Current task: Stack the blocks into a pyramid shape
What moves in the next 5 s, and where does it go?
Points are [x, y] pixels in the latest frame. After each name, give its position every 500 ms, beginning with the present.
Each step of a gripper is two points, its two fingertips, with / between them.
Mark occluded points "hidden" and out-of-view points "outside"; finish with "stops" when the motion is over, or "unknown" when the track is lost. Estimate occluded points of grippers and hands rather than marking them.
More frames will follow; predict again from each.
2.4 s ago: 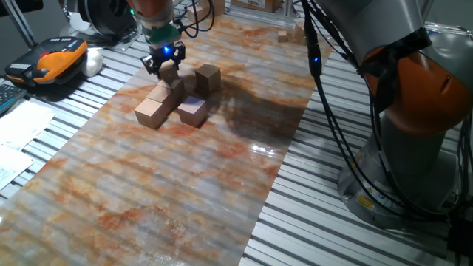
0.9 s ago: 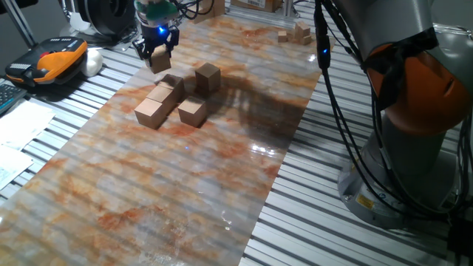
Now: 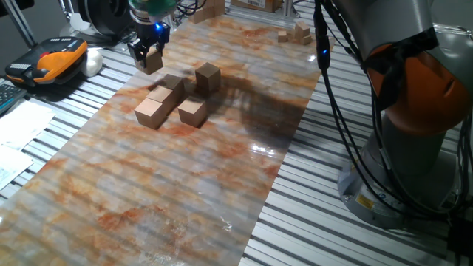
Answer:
wooden cube: [150, 61] [146, 61] [143, 61] [143, 62] [145, 64] [146, 68] [149, 71] [154, 76] stops
gripper: [144, 66]/[159, 57] [139, 66]/[153, 57] [138, 66]/[152, 57] [137, 66]/[151, 57] [140, 70]/[154, 60] [143, 74]/[157, 64] [147, 78]/[160, 67] [151, 82]/[164, 71] stops

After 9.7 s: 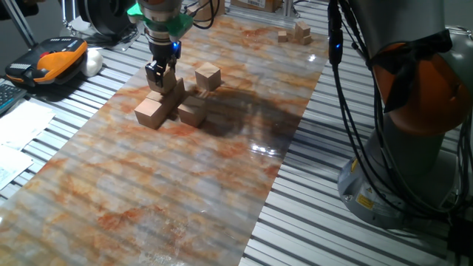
gripper: [161, 86]/[172, 74] [161, 87]/[172, 75] [161, 87]/[172, 75] [161, 87]/[173, 76] [161, 87]/[172, 76] [161, 88]/[172, 76] [162, 87]/[173, 76] [161, 88]/[174, 75] [161, 88]/[174, 75] [159, 86]/[176, 71] [153, 79]/[173, 64]

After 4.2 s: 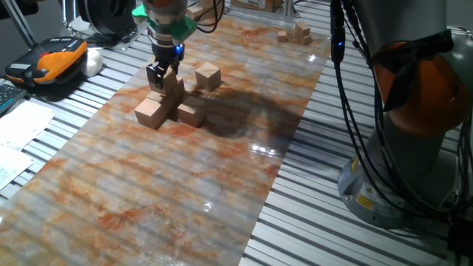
gripper: [160, 87]/[174, 75] [157, 84]/[176, 69] [152, 74]/[169, 62] [149, 74]/[165, 62] [155, 72]/[162, 66] [160, 69]/[160, 69] stops

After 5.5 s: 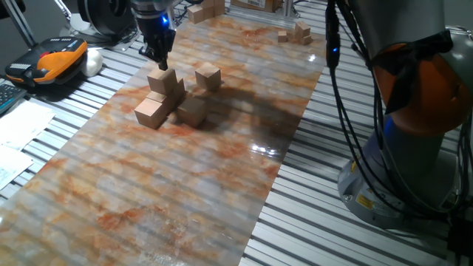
gripper: [164, 69]/[164, 69] [167, 69]/[167, 69] [170, 72]/[170, 72] [172, 75]/[172, 75] [173, 80]/[176, 77] [177, 85]/[183, 79] [177, 91]/[188, 81] [177, 96]/[192, 85] [179, 100]/[194, 86] [180, 105]/[198, 89] [181, 107]/[198, 89]

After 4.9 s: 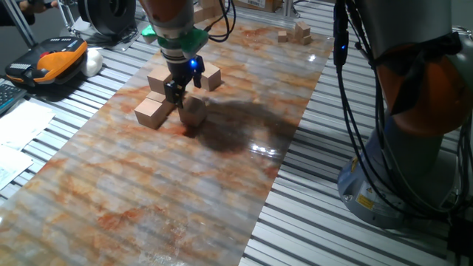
gripper: [181, 107]/[198, 88] [181, 108]/[198, 90] [180, 109]/[198, 90] [178, 113]/[196, 94] [181, 114]/[198, 95] [184, 116]/[201, 98] [184, 116]/[202, 98] [184, 117]/[202, 99] [187, 117]/[200, 103] [188, 113]/[199, 102] [187, 109]/[199, 98]

